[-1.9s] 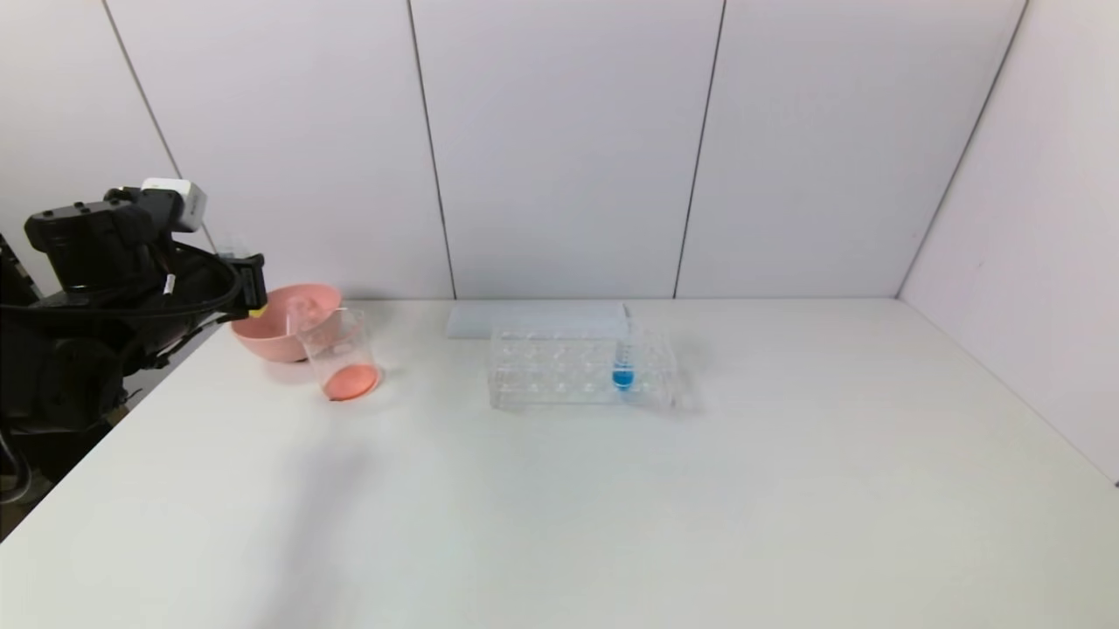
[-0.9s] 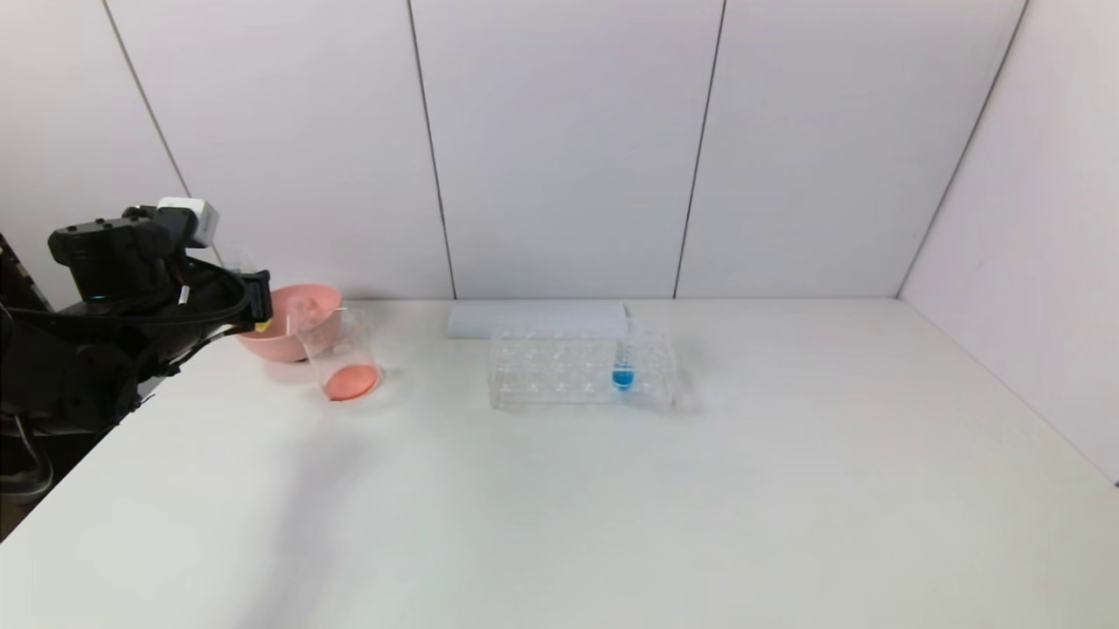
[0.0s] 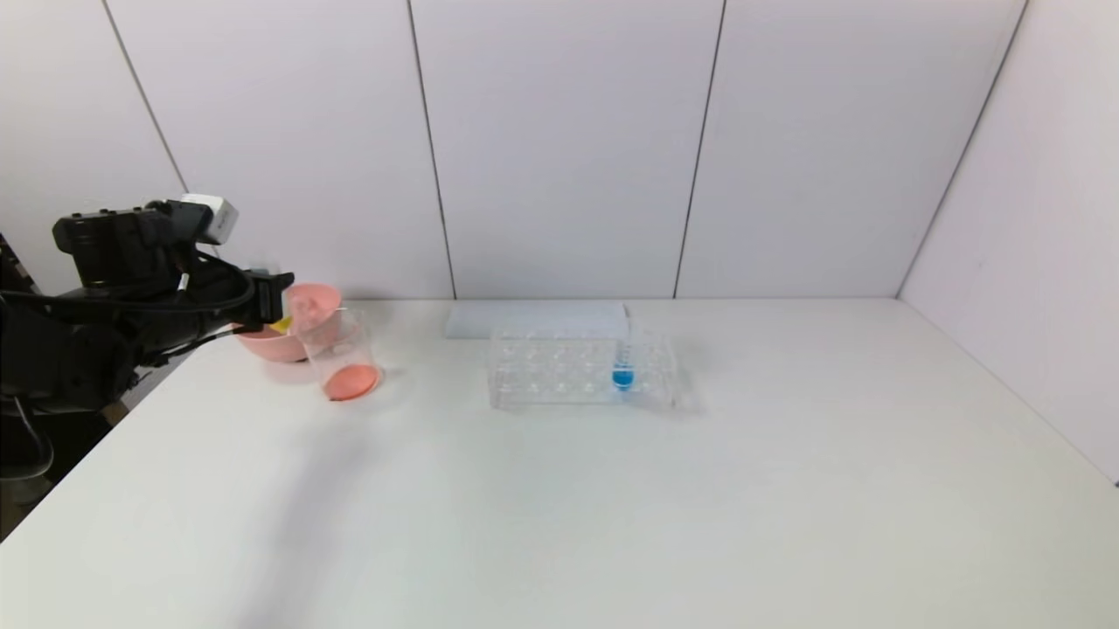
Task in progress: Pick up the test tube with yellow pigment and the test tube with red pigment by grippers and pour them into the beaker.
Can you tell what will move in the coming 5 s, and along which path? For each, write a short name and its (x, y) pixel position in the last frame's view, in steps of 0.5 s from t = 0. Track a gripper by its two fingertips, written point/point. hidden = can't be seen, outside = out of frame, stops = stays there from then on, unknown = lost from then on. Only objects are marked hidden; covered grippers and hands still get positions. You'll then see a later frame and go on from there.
robot's left gripper: (269, 276)/(285, 278) (269, 274)/(284, 277) (261, 271)/(276, 275) (269, 271)/(283, 277) (276, 277)/(289, 284) (266, 280)/(277, 289) (265, 278)/(276, 288) (268, 281)/(278, 291) (271, 281)/(281, 292) (269, 285)/(277, 297) (269, 285)/(274, 299)

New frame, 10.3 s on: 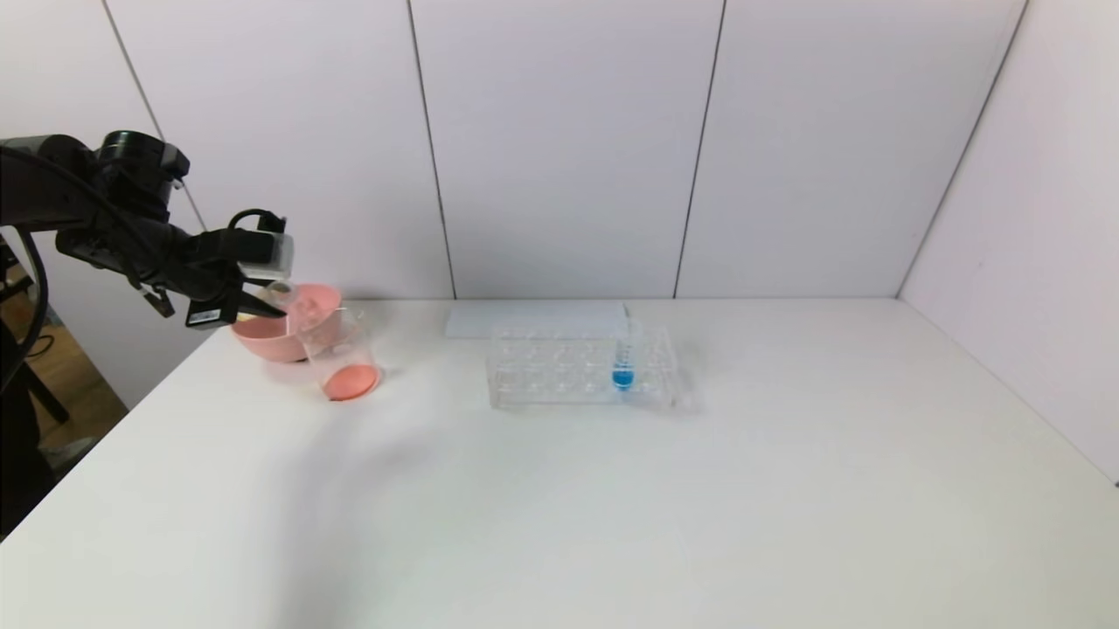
test tube with yellow pigment: (254, 299) (254, 301) (254, 303) (255, 306) (257, 309) (260, 315) (261, 317) stops
robot's left gripper: (282, 293)/(279, 309) (280, 298)/(277, 314) (283, 298)/(280, 314) (288, 299)/(285, 315) (290, 306)/(287, 322) (292, 314)/(289, 330) (292, 315)/(288, 331) (297, 321)/(293, 337) (292, 323)/(288, 338) (291, 322)/(287, 338) (283, 322)/(280, 338)

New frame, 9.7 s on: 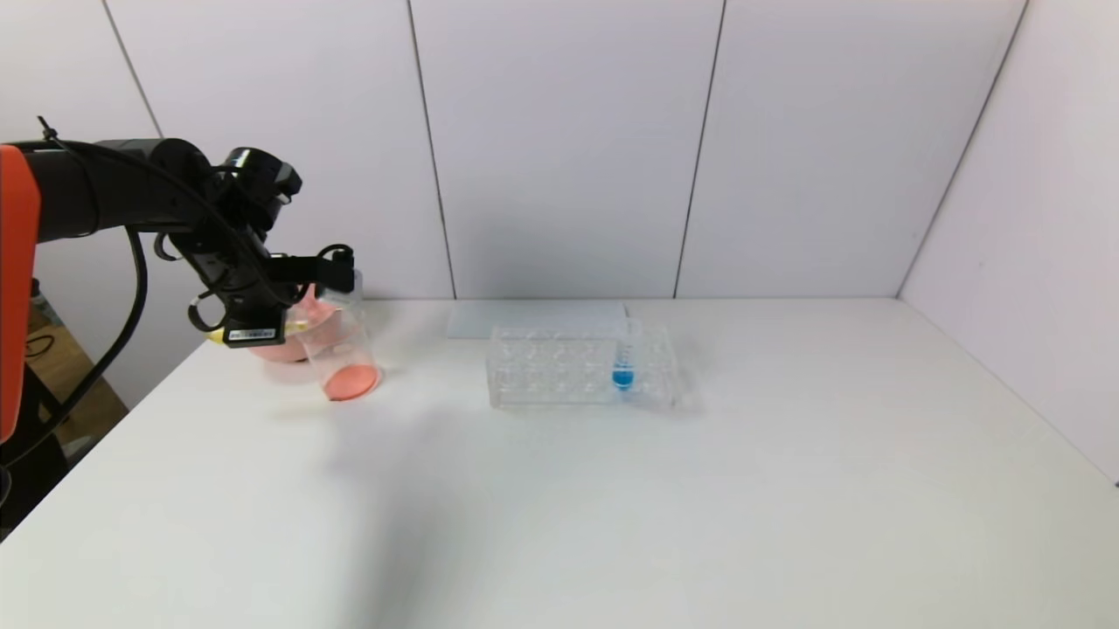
test tube with yellow pigment: (261, 330) (262, 325) (264, 324) (265, 322) (266, 321) (266, 319) (264, 315) (264, 310) stops

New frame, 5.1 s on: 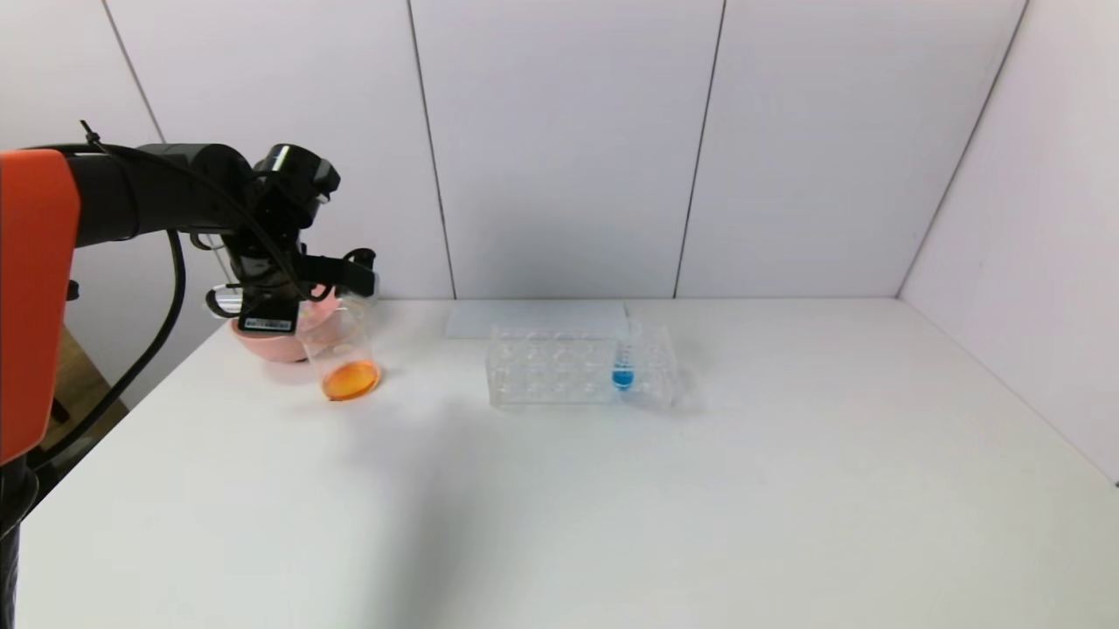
test tube with yellow pigment: (268, 306) (266, 304) (267, 304) (273, 291) (273, 277) (274, 259) (291, 237) (293, 249) (292, 271) (293, 284) (295, 296)
robot's left gripper: (283, 301)/(281, 317) (279, 299)/(276, 315) (281, 298)/(278, 314) (285, 287)/(283, 303) (297, 269)/(302, 284) (291, 234)/(304, 245) (298, 205)/(315, 209) (285, 229)/(302, 229) (285, 252)/(300, 251) (293, 268)/(308, 267) (289, 276)/(308, 275)

